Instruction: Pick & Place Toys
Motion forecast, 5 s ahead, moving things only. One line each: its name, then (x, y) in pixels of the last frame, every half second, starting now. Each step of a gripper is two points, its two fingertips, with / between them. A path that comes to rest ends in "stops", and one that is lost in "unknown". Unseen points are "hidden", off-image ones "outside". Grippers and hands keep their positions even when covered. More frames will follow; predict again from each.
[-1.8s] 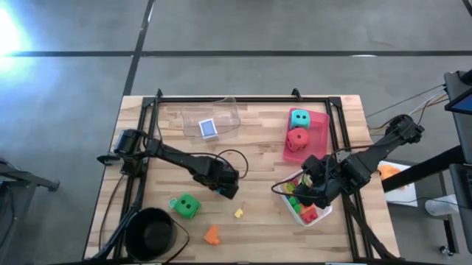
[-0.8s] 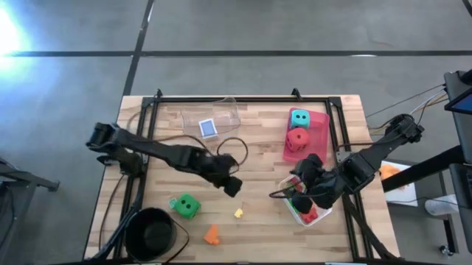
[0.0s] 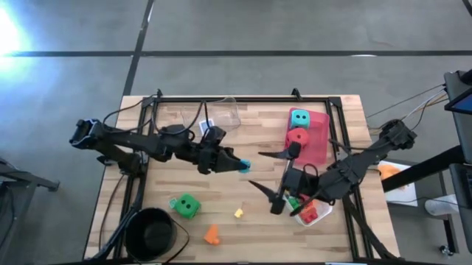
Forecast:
blue toy block: (244, 166) (245, 166) (246, 166) (254, 171) (274, 182) (293, 193) hidden hidden hidden hidden hidden
robot's left gripper: (249, 167)/(247, 168) (253, 166)/(251, 167) (253, 167)/(250, 167) (253, 167)/(248, 170) (242, 178)/(238, 192) (226, 181)/(229, 195) (216, 181)/(224, 193) (182, 176)/(196, 187) (177, 182)/(189, 196) (181, 184)/(194, 197) (181, 185)/(193, 198)
robot's right gripper: (250, 181)/(258, 154) (241, 183)/(248, 158) (241, 172)/(245, 159) (242, 170)/(244, 160) (255, 192)/(254, 182) (290, 201)/(290, 193) (300, 198)/(303, 194) (299, 197)/(304, 194) (299, 196)/(303, 192) (295, 196)/(298, 192) (292, 200)/(296, 196)

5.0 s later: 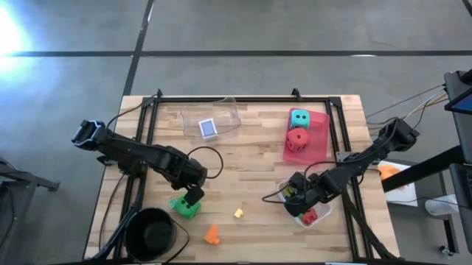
large green die: (187, 206) (188, 207) (189, 208) (190, 209) (191, 210) (191, 211) (192, 212) (194, 219) (194, 220) (197, 218) (204, 210)
robot's left gripper: (181, 185)/(193, 198) (180, 186)/(192, 199) (181, 192)/(192, 205) (185, 200)/(196, 211) (186, 197)/(198, 208) (184, 196)/(195, 208) (190, 203)/(199, 215) (190, 209)/(197, 222) (188, 215)/(193, 221) (193, 213)/(197, 218) (200, 205)/(203, 208)
robot's right gripper: (292, 200)/(296, 196) (292, 201)/(296, 196) (289, 206)/(298, 195) (288, 203)/(297, 191) (288, 201)/(297, 188) (287, 201)/(297, 188) (287, 201)/(296, 189) (287, 202)/(295, 189) (286, 203)/(295, 190) (274, 206)/(281, 192) (261, 211)/(262, 193)

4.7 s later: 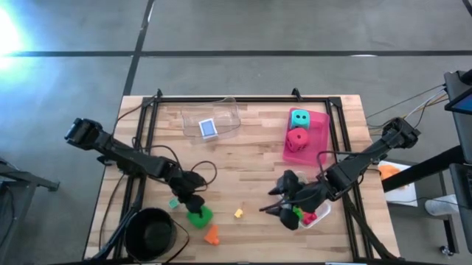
large green die: (199, 215) (208, 207) (217, 199) (222, 195) (228, 192) (231, 190) (232, 190) (230, 195) stops
robot's left gripper: (196, 210)/(200, 214) (203, 202)/(205, 204) (209, 195)/(211, 197) (220, 190)/(221, 191) (223, 187)/(224, 188) stops
robot's right gripper: (267, 211)/(269, 195) (257, 202)/(260, 184) (256, 196)/(260, 180) (255, 193)/(262, 176) (251, 195)/(254, 175) (246, 193)/(244, 173) (241, 197)/(237, 177) (232, 200)/(228, 183) (232, 195)/(230, 183) (235, 194)/(233, 184) (238, 198)/(236, 189)

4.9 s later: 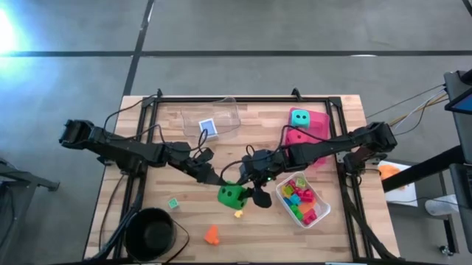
large green die: (232, 196) (237, 198) (256, 186) (280, 166) (299, 155) hidden (319, 150) (318, 149) (314, 150) (310, 150) (306, 150)
robot's left gripper: (225, 186)/(227, 186) (219, 187)/(225, 188) (214, 188)/(220, 190) (208, 184)/(214, 188) stops
robot's right gripper: (238, 198)/(236, 188) (241, 199)/(241, 192) (256, 190)/(258, 184) (280, 169)/(283, 164) (305, 155)/(310, 151) (310, 153)/(316, 149) (316, 150)/(321, 146) (314, 150)/(319, 146) (309, 151)/(313, 147) (304, 153)/(307, 149) (300, 155)/(304, 152)

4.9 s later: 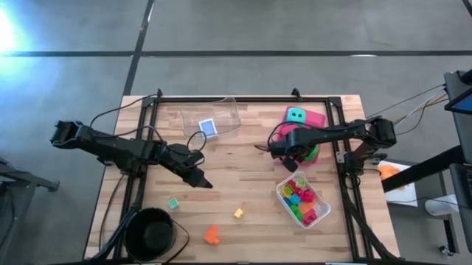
robot's left gripper: (207, 184)/(212, 188) (207, 184)/(212, 188) (207, 185)/(212, 188) (206, 184)/(212, 188) (206, 186)/(211, 190) (205, 187)/(210, 192) (193, 193)/(200, 200) (186, 202)/(191, 211) (175, 203)/(178, 215) (179, 198)/(180, 212) (179, 198)/(180, 212)
robot's right gripper: (301, 155)/(305, 151) (297, 158)/(307, 149) (298, 155)/(308, 148) (301, 152)/(302, 152) (300, 157)/(301, 157) (294, 155)/(294, 155) (272, 174)/(273, 174) (246, 201)/(248, 192) (237, 219)/(236, 204) (235, 224)/(231, 209) (240, 222)/(235, 209)

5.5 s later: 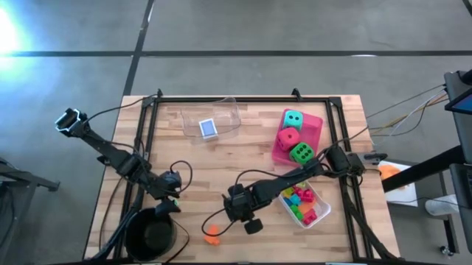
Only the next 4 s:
robot's left gripper: (179, 199)/(180, 212) (179, 199)/(180, 212) (187, 201)/(191, 211) (197, 203)/(201, 217) (204, 203)/(213, 213) (212, 210)/(222, 220) (207, 219)/(218, 228) stops
robot's right gripper: (238, 217)/(237, 213) (239, 217)/(238, 214) (242, 216)/(242, 212) (267, 197)/(269, 194) (292, 193)/(295, 191) (296, 188)/(299, 186) (293, 187)/(296, 185) stops

